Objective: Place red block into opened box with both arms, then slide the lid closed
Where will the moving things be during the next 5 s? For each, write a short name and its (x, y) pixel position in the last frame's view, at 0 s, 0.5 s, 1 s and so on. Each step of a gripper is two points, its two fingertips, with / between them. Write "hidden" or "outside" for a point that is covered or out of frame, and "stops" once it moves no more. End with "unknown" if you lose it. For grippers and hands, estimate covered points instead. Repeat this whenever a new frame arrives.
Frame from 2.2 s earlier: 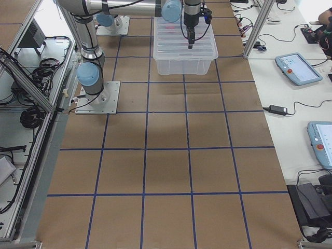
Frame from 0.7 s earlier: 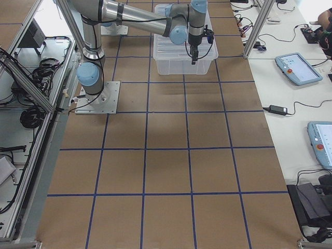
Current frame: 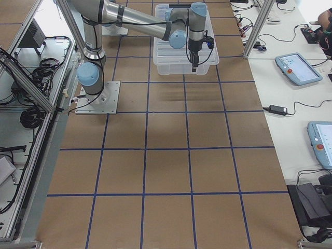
clear plastic lid: (185, 35) (184, 40) (184, 46) (184, 49) stops
robot's left gripper: outside outside outside outside outside outside outside/(183, 2) (177, 5)/(181, 10) (178, 10)/(182, 14) (177, 13)/(181, 17) (178, 12)/(180, 14)
robot's right gripper: (192, 63)/(194, 72) (193, 74)/(194, 83) (192, 79)/(192, 88) (191, 80)/(191, 89) (195, 66)/(196, 75) (192, 38)/(192, 48) (188, 34)/(188, 44) stops

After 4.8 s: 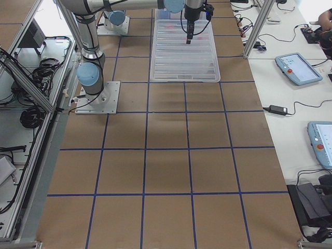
robot's left gripper: (177, 14)/(179, 16) (181, 2)/(183, 4) outside (177, 1)/(178, 3) (179, 11)/(180, 13) (179, 17)/(180, 20) (179, 22)/(179, 24) (179, 25)/(180, 27) (184, 20)/(186, 25) (186, 6)/(188, 12) outside
robot's right gripper: (189, 33)/(188, 43) (188, 33)/(188, 44) (188, 34)/(188, 44) (188, 33)/(188, 44) (190, 33)/(190, 43) (193, 35)/(191, 46) (196, 55)/(195, 66) (192, 73)/(190, 84) (185, 82)/(185, 94) (183, 85)/(182, 96) (182, 80)/(182, 91)

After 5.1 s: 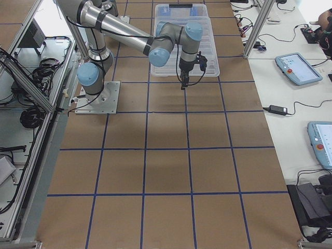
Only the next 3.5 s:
clear plastic lid: (184, 45) (184, 38) (184, 33) stops
robot's right gripper: (182, 78)/(183, 89) (182, 65)/(185, 75) (182, 57)/(186, 67) (185, 56)/(189, 65) (185, 37)/(187, 47) (185, 26)/(186, 37) stops

